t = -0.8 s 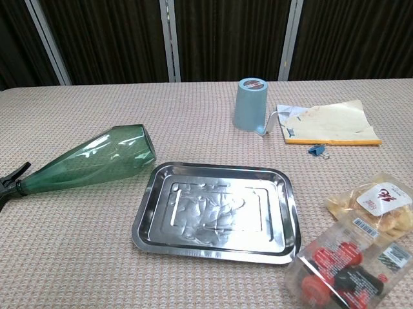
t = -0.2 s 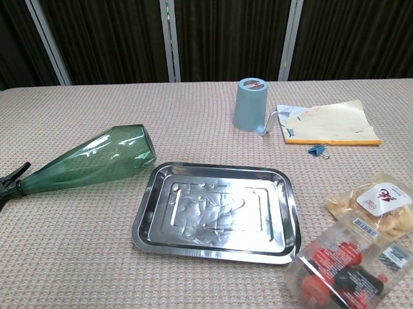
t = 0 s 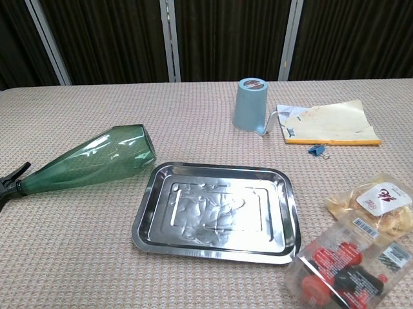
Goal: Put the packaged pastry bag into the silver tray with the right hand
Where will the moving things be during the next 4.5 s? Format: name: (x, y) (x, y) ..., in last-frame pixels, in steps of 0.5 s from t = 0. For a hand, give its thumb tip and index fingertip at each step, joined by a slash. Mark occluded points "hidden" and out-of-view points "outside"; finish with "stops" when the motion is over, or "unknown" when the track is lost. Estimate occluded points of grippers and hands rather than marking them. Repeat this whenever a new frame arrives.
packaged pastry bag: (375, 207) (375, 207) (375, 207) (375, 207) (378, 207) (383, 201) (352, 174) (291, 164) (244, 183) (232, 202)
right robot hand: outside outside outside (384, 225)/(320, 166) (389, 233)/(327, 185) (394, 225)/(350, 185) (354, 192)/(325, 156) (290, 181)/(265, 143) (263, 171)/(230, 124) (282, 149)/(236, 87)

